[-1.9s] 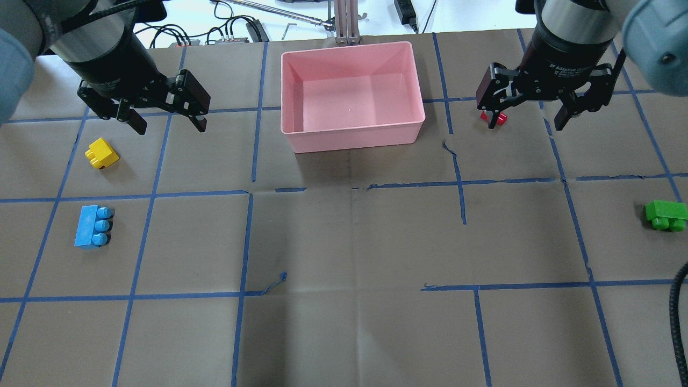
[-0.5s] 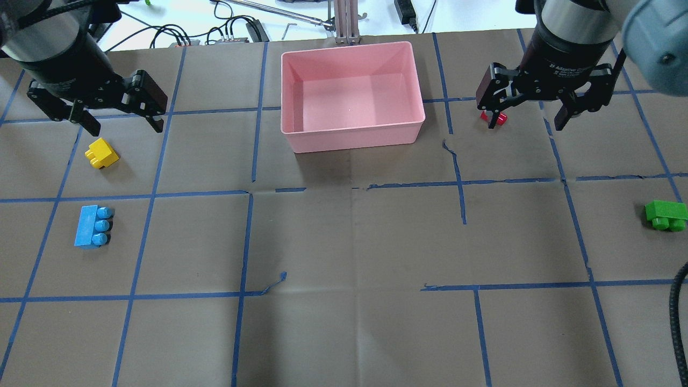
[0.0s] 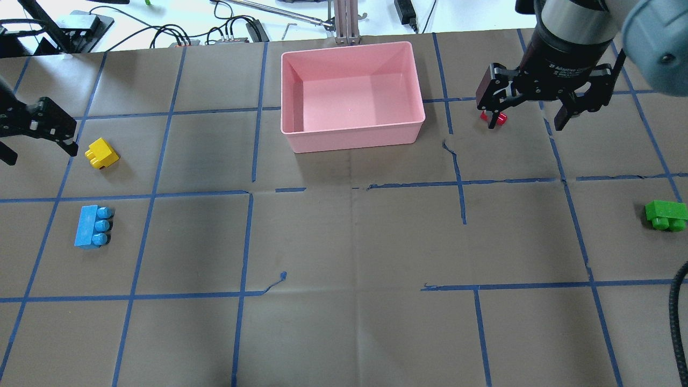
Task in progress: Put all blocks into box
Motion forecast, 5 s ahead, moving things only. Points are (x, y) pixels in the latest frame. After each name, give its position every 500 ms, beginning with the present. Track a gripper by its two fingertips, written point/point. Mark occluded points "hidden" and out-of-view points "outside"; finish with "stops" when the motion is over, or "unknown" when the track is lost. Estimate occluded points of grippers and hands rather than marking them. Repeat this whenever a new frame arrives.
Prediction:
blue block: (93, 227) (93, 227) (93, 227) (93, 227) (93, 227) (93, 227) (93, 227) (92, 229) (84, 217) (104, 161) (166, 101)
robot's left gripper: (21, 159)/(77, 150) (9, 168)/(57, 158) (33, 176)/(75, 167) (54, 191)/(93, 182) (65, 197)/(103, 188) (75, 219)/(110, 209) (78, 230)/(113, 221) (82, 232)/(113, 224) (91, 218)/(100, 216) (106, 158)/(110, 157) (173, 94)/(176, 94)
robot's right gripper: (492, 124)/(553, 127) (492, 125)/(553, 127) (492, 124)/(553, 126) (503, 117)/(564, 116) (574, 104)/(632, 100) (673, 108)/outside (687, 140)/outside (658, 171)/outside (643, 193)/(684, 195) (642, 207)/(683, 210) (652, 217)/(683, 218)

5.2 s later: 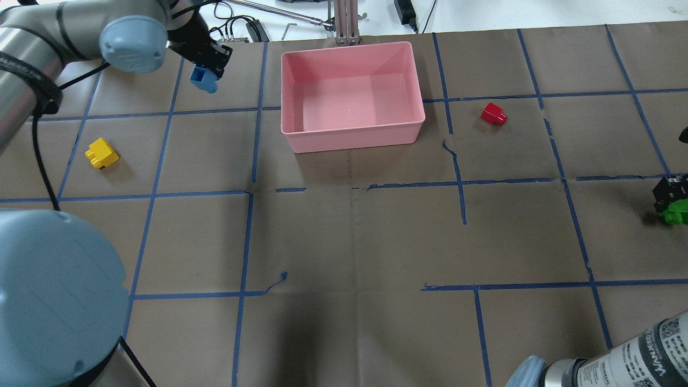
blue block: (205, 75) (286, 70) (311, 84) (325, 87) stops
green block: (679, 211) (673, 134) (588, 79) (489, 70) (408, 86) (370, 100) (358, 113) stops
yellow block: (102, 154) (102, 154) (102, 154) (102, 154) (102, 154) (102, 154) (102, 154) (98, 155) (94, 157) (96, 151) (115, 121)
robot's left gripper: (218, 72)/(221, 73) (295, 66)/(298, 68) (302, 68)/(316, 75) (220, 52)/(255, 64) (110, 90)/(149, 93) (78, 125)/(116, 120) (78, 146)/(114, 136) (84, 158)/(119, 146) (81, 164)/(112, 153) (81, 163)/(104, 154) (101, 130)/(125, 123)
robot's right gripper: (659, 208)/outside (650, 137)/(682, 137) (564, 77)/(595, 77) (465, 66)/(494, 69) (380, 82)/(408, 86) (352, 93)/(384, 99) (354, 67)/(392, 74) (422, 42)/(462, 40) (475, 62)/(508, 47) (486, 106)/(510, 88) (484, 123)/(501, 109)

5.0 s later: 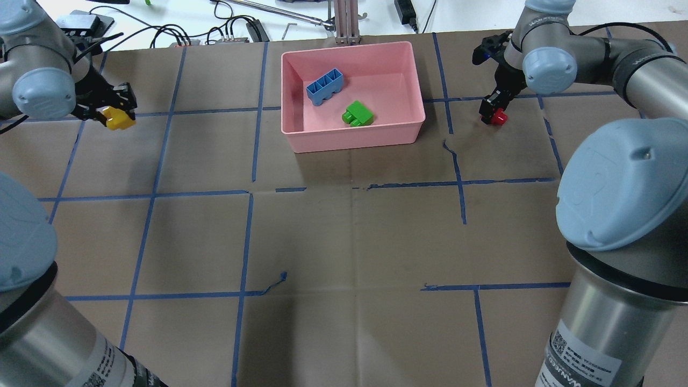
yellow block: (117, 118) (218, 82) (294, 98) (307, 105) (307, 118) stops
red block: (496, 115) (496, 101) (508, 47) (483, 38) (419, 52) (367, 78) (364, 72) (380, 102) stops
robot's left gripper: (109, 124)/(133, 118) (208, 83)/(232, 85) (285, 92)/(307, 100) (287, 83)/(319, 97) (256, 94)/(296, 109) (202, 118)/(251, 128) (181, 150)/(235, 153) (172, 133)/(226, 131) stops
robot's right gripper: (485, 122)/(500, 110) (491, 103)/(501, 97) (501, 50)/(514, 45) (476, 37)/(490, 36) (408, 51)/(422, 52) (356, 86)/(371, 88) (356, 74)/(394, 79) (386, 60)/(426, 64) (425, 57)/(468, 58) (470, 80)/(523, 81) (479, 111)/(539, 114)

